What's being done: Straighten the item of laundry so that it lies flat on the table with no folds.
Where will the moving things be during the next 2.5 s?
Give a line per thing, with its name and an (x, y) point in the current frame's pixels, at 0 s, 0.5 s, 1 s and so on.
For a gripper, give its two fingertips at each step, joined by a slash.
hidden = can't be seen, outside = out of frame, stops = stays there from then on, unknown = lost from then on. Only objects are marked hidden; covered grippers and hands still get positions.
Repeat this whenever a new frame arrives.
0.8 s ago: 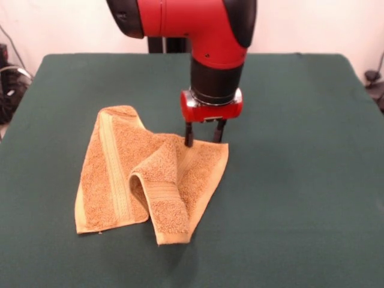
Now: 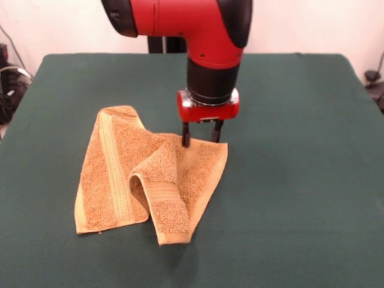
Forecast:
gripper: (213, 144)/(192, 146) (199, 140)/(176, 141) (188, 137)/(164, 136) (188, 137)/(164, 136) (188, 137)/(164, 136) (196, 138)/(172, 138)

